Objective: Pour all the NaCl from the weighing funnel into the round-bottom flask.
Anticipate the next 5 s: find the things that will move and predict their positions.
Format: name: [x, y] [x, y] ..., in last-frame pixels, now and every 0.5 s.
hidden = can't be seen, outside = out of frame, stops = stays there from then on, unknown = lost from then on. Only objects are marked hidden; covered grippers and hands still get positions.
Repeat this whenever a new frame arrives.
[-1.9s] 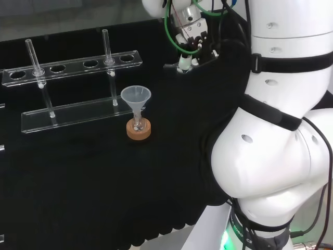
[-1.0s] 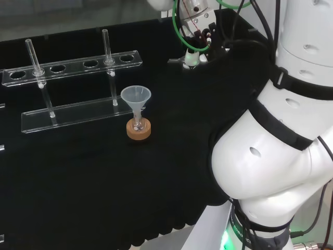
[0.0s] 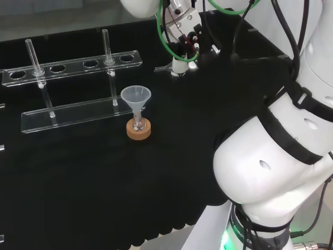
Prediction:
clear glass weighing funnel: [170, 68] [163, 74] [158, 78] [155, 78] [154, 77] [158, 77] [153, 80] [154, 81] [152, 83] [151, 83] [148, 85]
robot's hand: [179, 68] [173, 75] [168, 79] [166, 78] [165, 76] [168, 74] [164, 77] [164, 78] [163, 79] [162, 79] [159, 79]

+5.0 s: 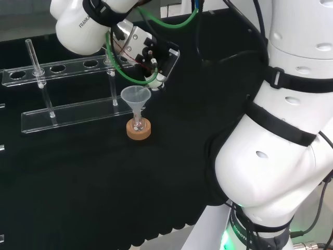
clear glass weighing funnel: [148, 85] [147, 86] [145, 87] [144, 88] [144, 88] [143, 88] [143, 88] [142, 88] stops
robot's hand: [159, 79] [158, 78] [157, 77] [157, 77] [156, 77] [158, 76] [157, 73] [157, 71] [154, 71] stops

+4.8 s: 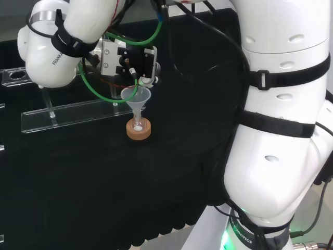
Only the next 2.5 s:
clear glass weighing funnel: [140, 87] [142, 84] [144, 80] [146, 73] [152, 64] [159, 59]
robot's hand: [154, 70] [153, 70] [152, 69] [156, 67] [164, 55] [170, 56]

